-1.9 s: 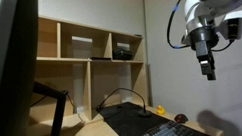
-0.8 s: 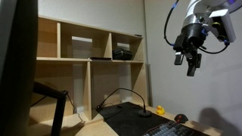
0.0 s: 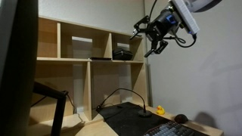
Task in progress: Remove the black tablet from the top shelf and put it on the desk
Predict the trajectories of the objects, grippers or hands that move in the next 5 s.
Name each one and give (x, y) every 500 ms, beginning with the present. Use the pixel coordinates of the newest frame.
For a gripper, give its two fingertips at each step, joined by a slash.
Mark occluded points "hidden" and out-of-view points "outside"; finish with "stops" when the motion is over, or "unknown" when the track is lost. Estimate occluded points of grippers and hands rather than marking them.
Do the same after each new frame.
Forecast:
gripper: (145, 56)/(132, 41) (126, 61)/(114, 46) (116, 55)/(110, 41) (116, 57)/(109, 44) (107, 56)/(105, 45) (106, 59)/(104, 49) (107, 61)/(106, 52) (107, 62)/(106, 53) (103, 62)/(102, 53) (102, 63)/(101, 57) (106, 63)/(105, 54)

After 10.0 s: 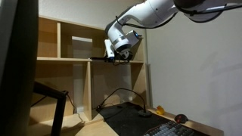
gripper: (106, 62)/(105, 58) (108, 59)/(106, 51) (105, 62)/(104, 57) (105, 61)/(105, 59) (105, 59)/(105, 57) (106, 45)/(106, 43) (108, 42)/(108, 40) (109, 56)/(107, 48) (109, 59)/(107, 50) (108, 61)/(106, 51) (107, 63)/(105, 53)

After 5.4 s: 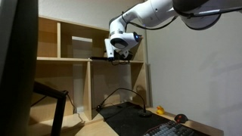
black tablet: (101, 58) (100, 58) (100, 58) (98, 53) (96, 49) (98, 46) (108, 46) (115, 42) (118, 53) (128, 62) (135, 69)
gripper: (107, 60)/(105, 53) (106, 61)/(105, 59) (106, 60)/(106, 58) (109, 47)/(109, 45) (111, 39)/(111, 37) (111, 45)/(111, 43) (124, 43)/(124, 41) (133, 39)/(133, 37) (138, 46)/(137, 44) (146, 51)/(144, 48) (148, 49)/(146, 46)

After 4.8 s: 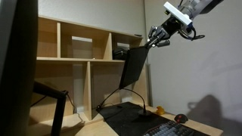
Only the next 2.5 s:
black tablet: (133, 67) (138, 73) (142, 79) (138, 73) (136, 79) (133, 97)
gripper: (148, 49)/(146, 47) (150, 53)/(147, 51) (153, 57)/(150, 55) (148, 52)/(146, 50) (148, 57)/(146, 55) (137, 80)/(135, 78)

